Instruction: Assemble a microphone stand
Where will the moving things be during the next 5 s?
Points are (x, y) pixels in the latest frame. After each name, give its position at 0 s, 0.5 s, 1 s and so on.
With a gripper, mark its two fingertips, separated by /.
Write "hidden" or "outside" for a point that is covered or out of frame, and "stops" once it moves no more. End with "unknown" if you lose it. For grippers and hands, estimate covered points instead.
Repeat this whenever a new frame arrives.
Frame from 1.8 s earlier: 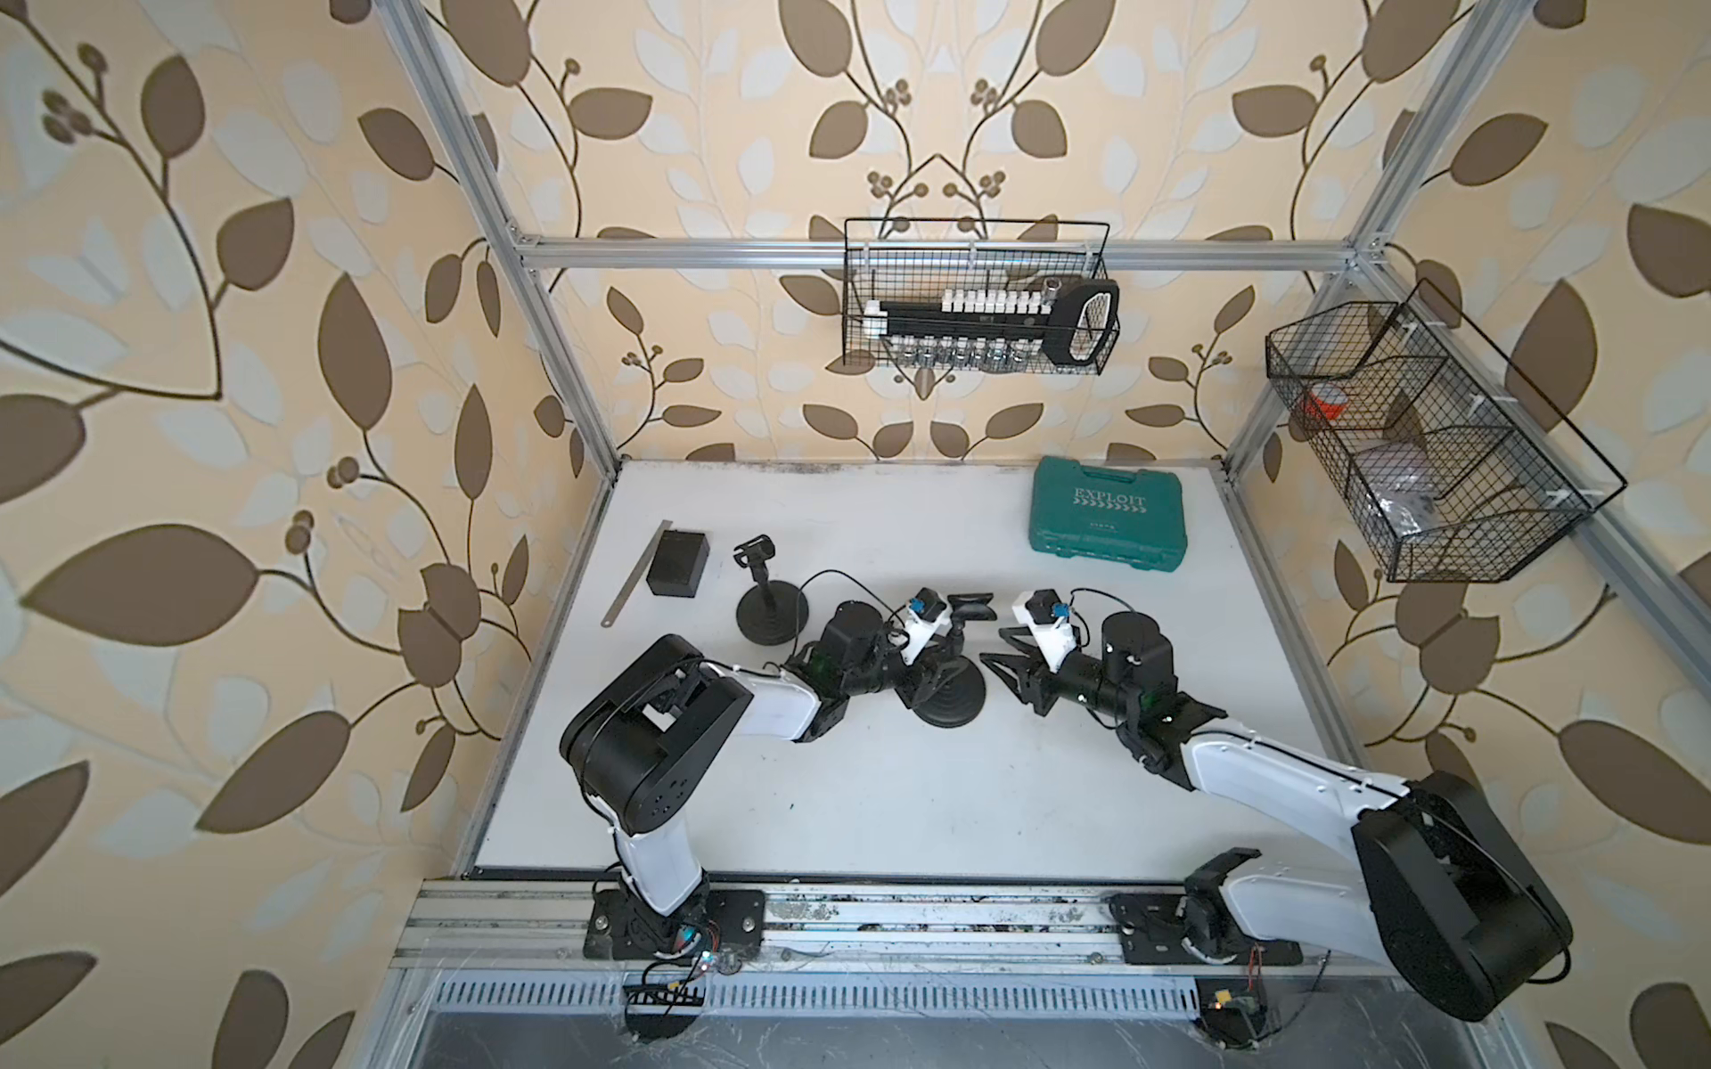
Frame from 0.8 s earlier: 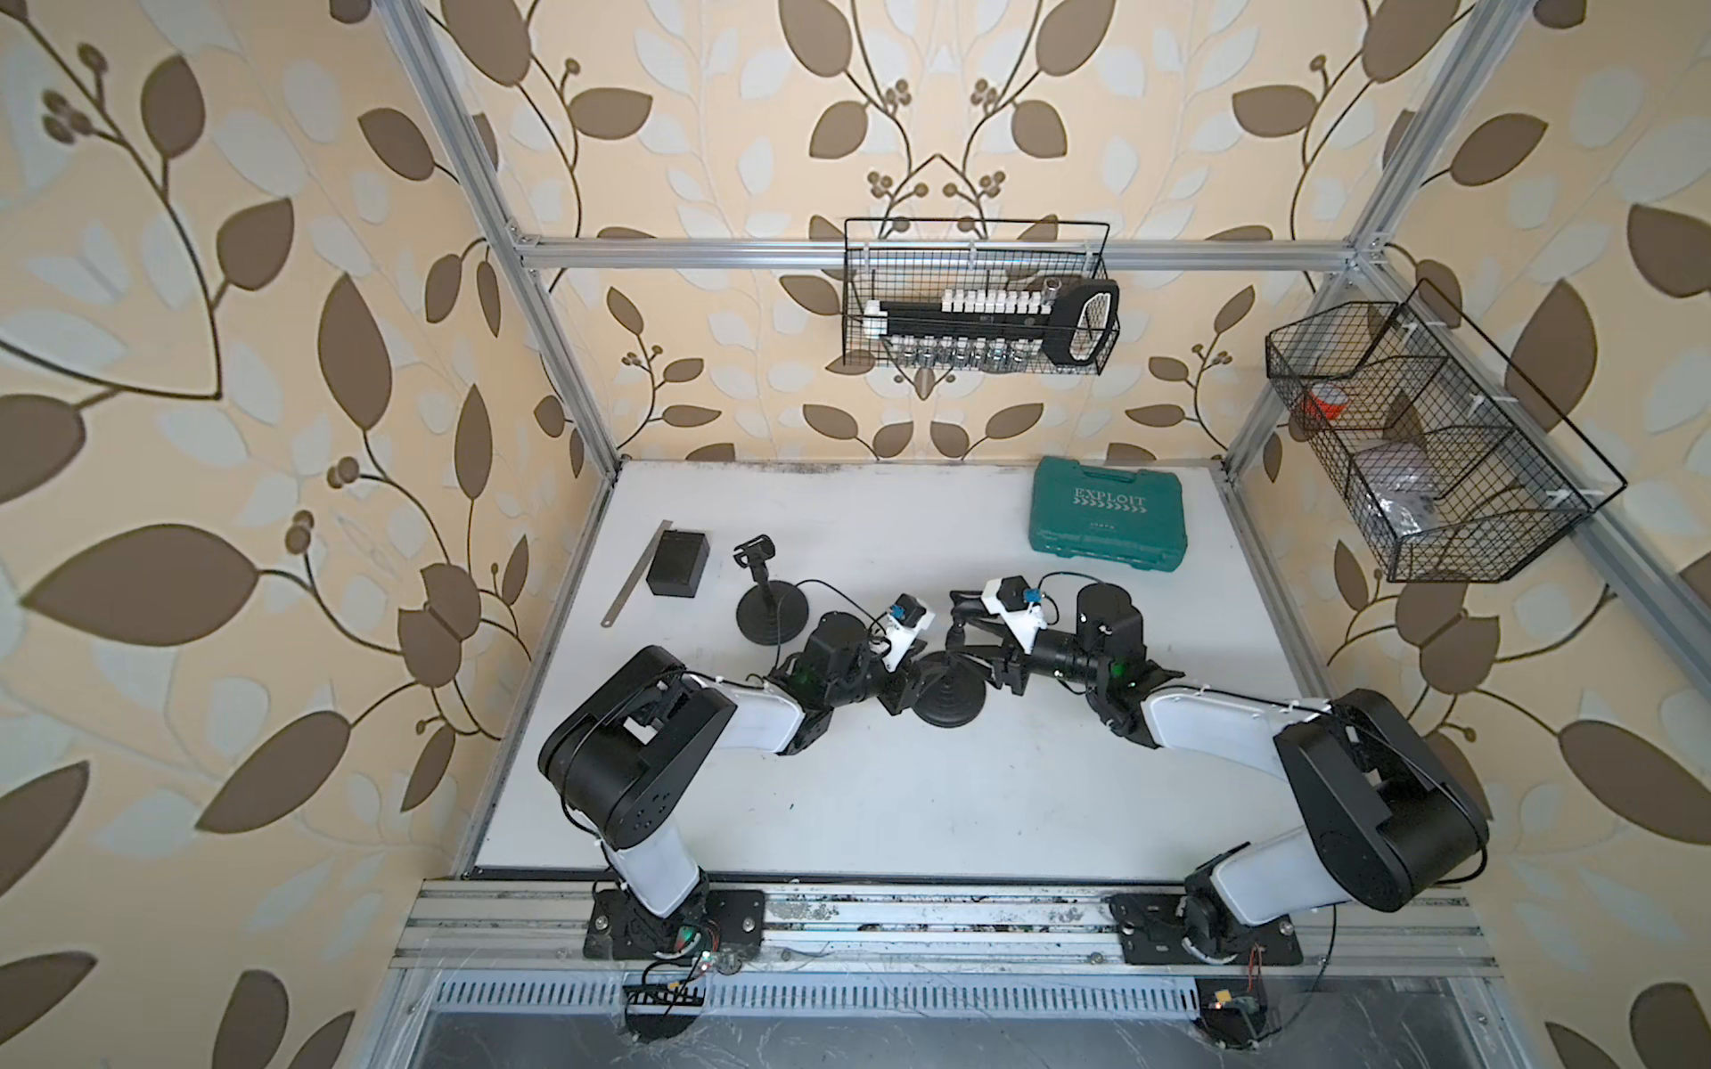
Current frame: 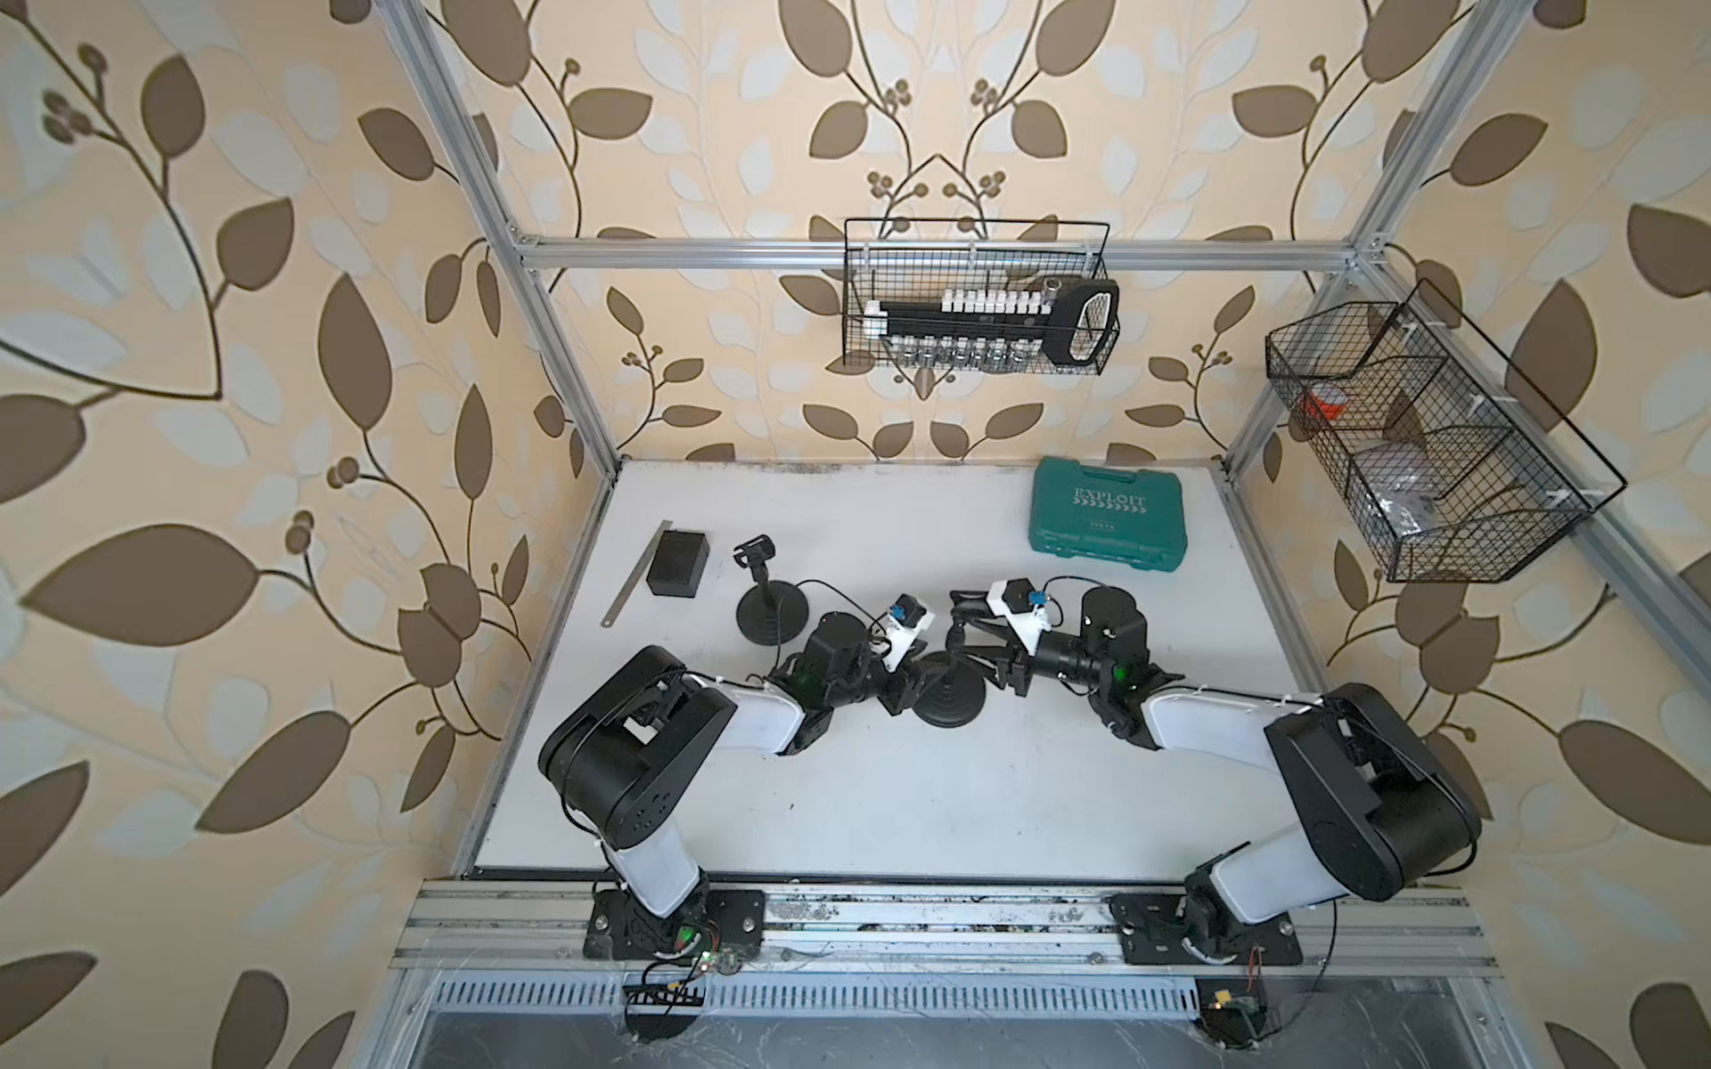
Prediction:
robot's right gripper: (953, 649)/(965, 619) (946, 640)/(952, 623) (944, 641)/(950, 628) (942, 644)/(955, 636) (948, 640)/(965, 630) (984, 657)/(1010, 628) (966, 649)/(980, 620) (953, 634)/(958, 619) stops

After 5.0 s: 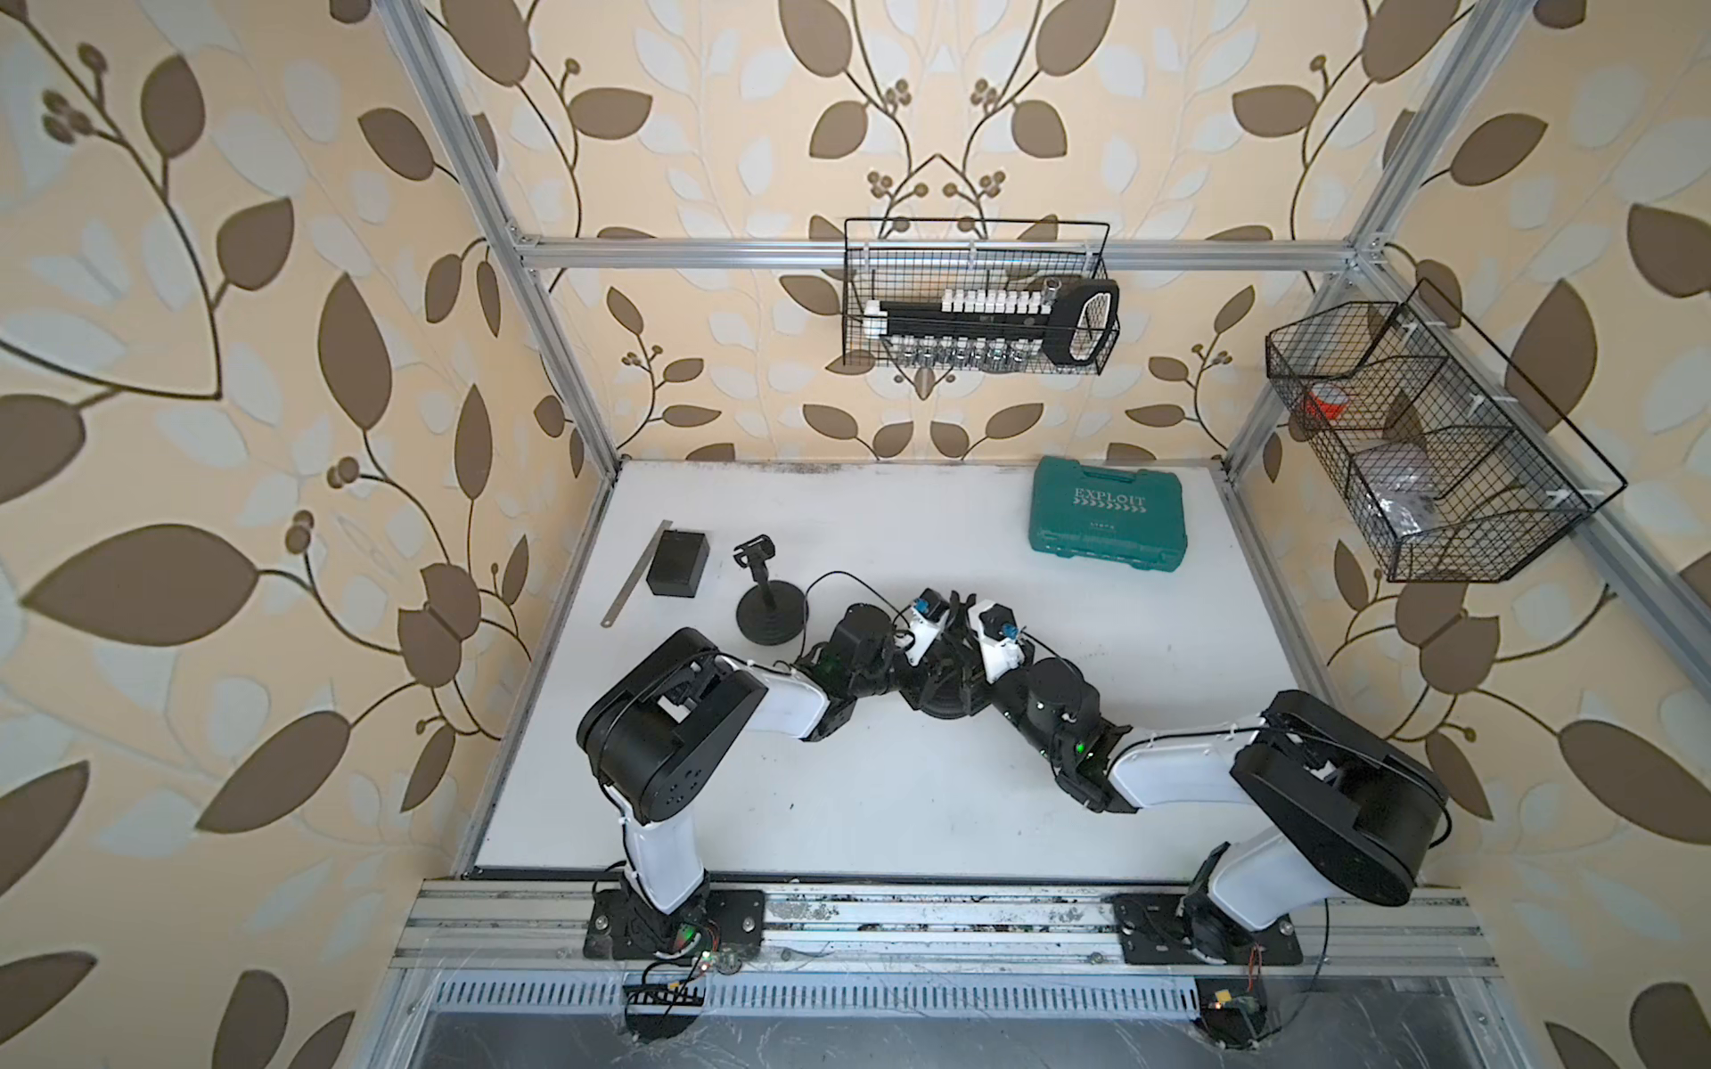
robot's right gripper: (945, 636)/(958, 628) (980, 647)/(1002, 618) (961, 635)/(970, 606) (946, 632)/(949, 620) (941, 634)/(949, 622) (922, 646)/(935, 636) (927, 641)/(938, 631) (934, 639)/(945, 629) (937, 638)/(947, 628) (935, 640)/(945, 629) (949, 665)/(962, 646)

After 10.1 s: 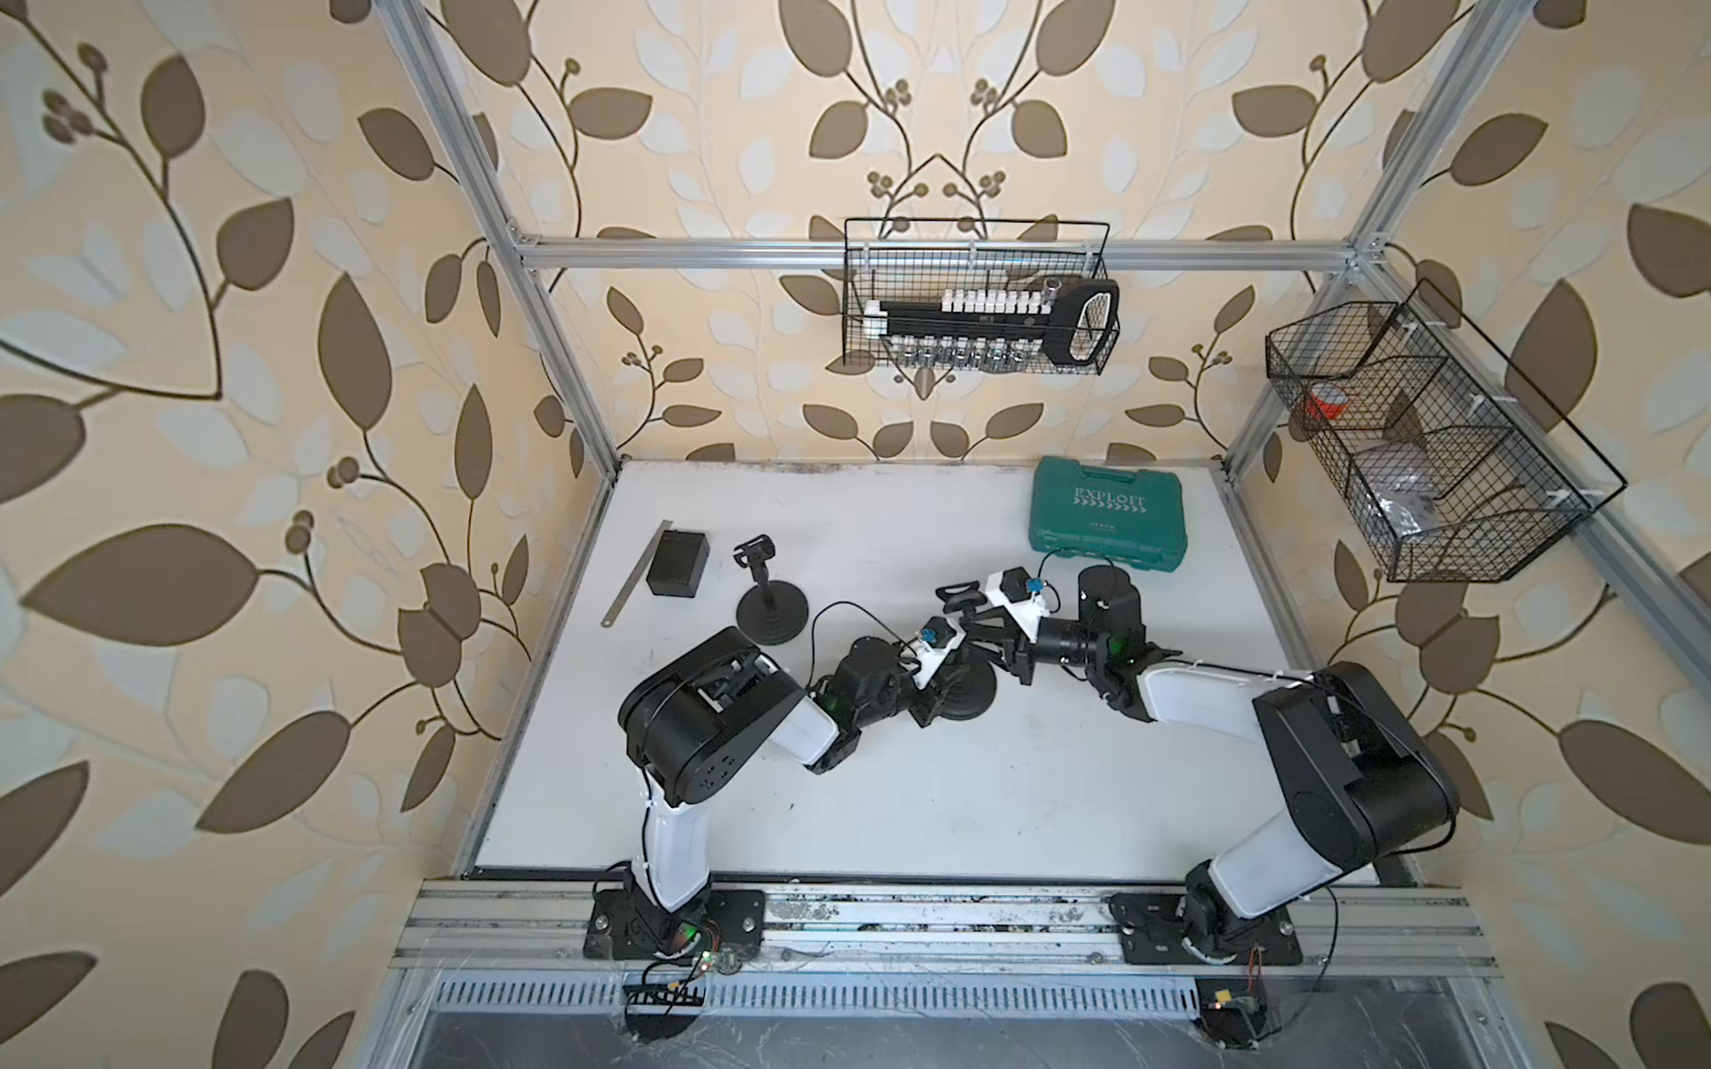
robot's right gripper: (956, 638)/(961, 625) (951, 637)/(960, 625) (948, 633)/(961, 625) (950, 633)/(965, 626) (974, 665)/(994, 639) (961, 647)/(974, 619) (956, 643)/(963, 624) (953, 639)/(960, 626) (946, 635)/(958, 625) (947, 637)/(961, 631) (942, 656)/(966, 638)

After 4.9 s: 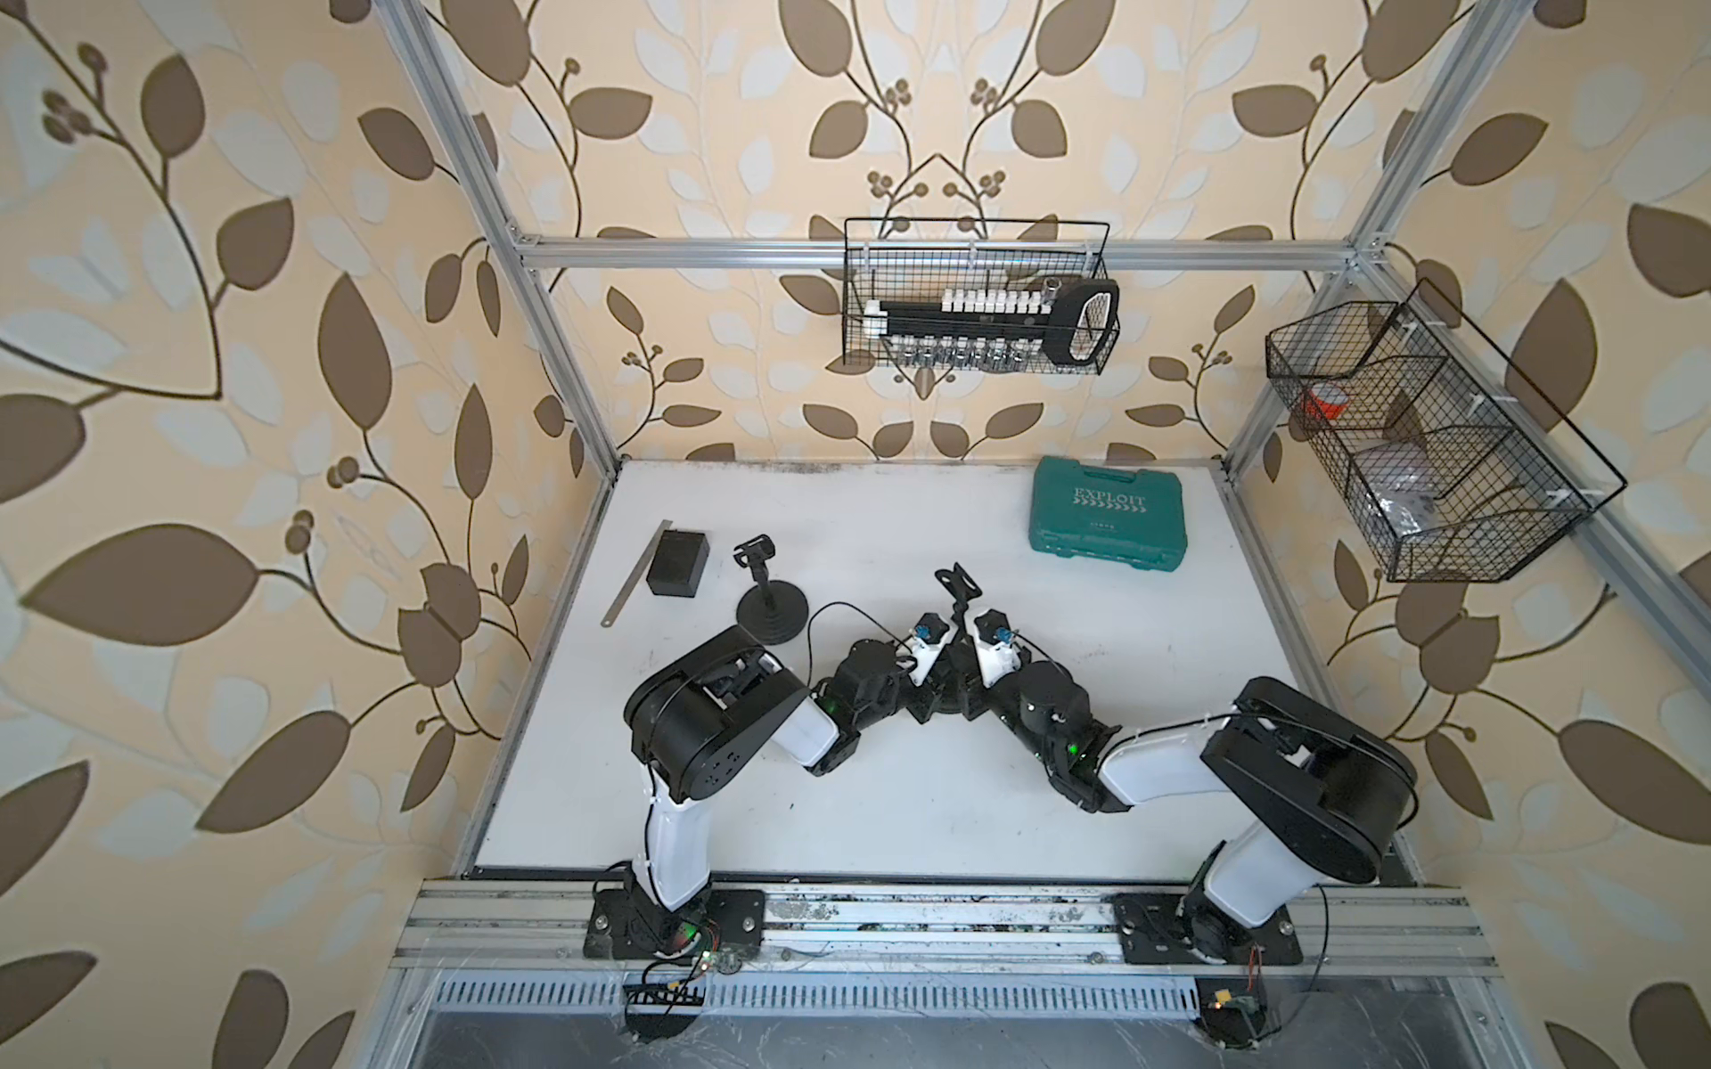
robot's right gripper: (942, 646)/(962, 634) (974, 667)/(992, 645) (957, 640)/(968, 615) (950, 637)/(957, 617) (950, 631)/(953, 619) (950, 635)/(959, 624) (943, 638)/(956, 631) (956, 656)/(983, 636) (970, 658)/(985, 630) (954, 639)/(961, 616) (951, 639)/(955, 623)

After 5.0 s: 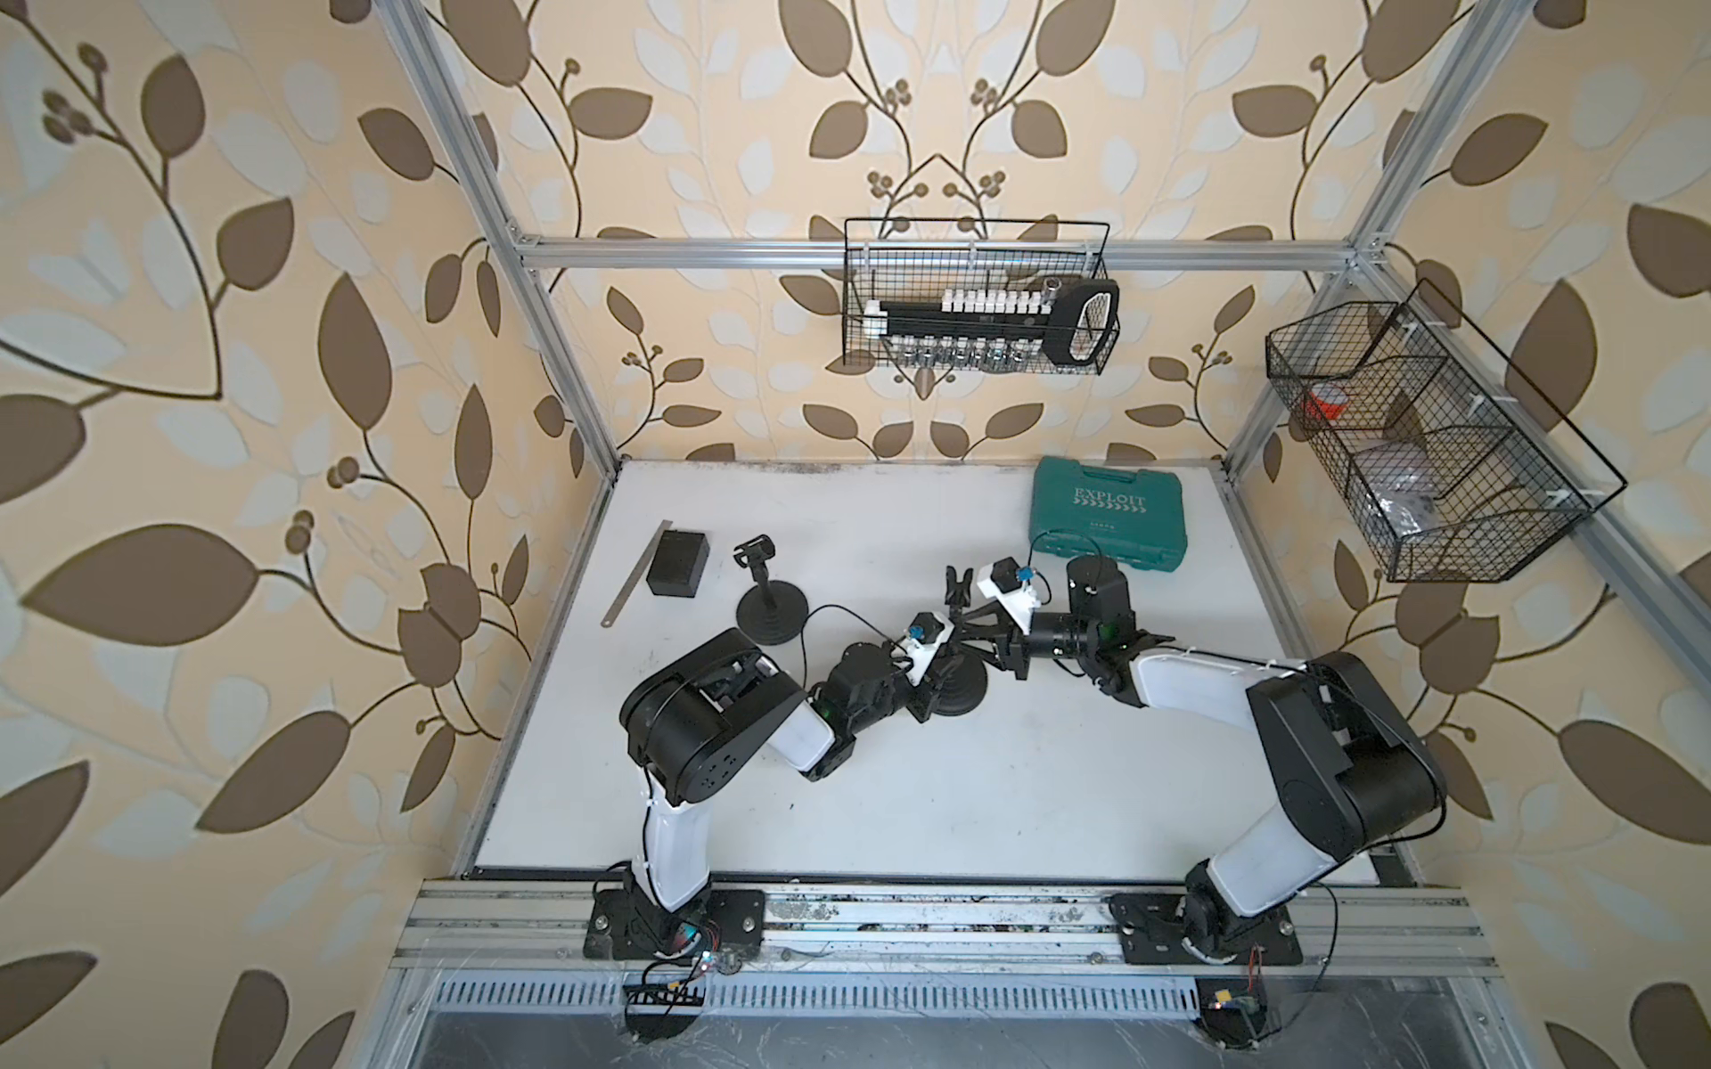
robot's right gripper: (951, 639)/(955, 623) (950, 635)/(955, 623) (942, 633)/(954, 624) (939, 637)/(953, 630) (969, 653)/(990, 629) (949, 648)/(961, 617) (942, 634)/(949, 616) (941, 629)/(947, 618) (935, 636)/(946, 627) (939, 653)/(965, 634) (962, 658)/(986, 624)

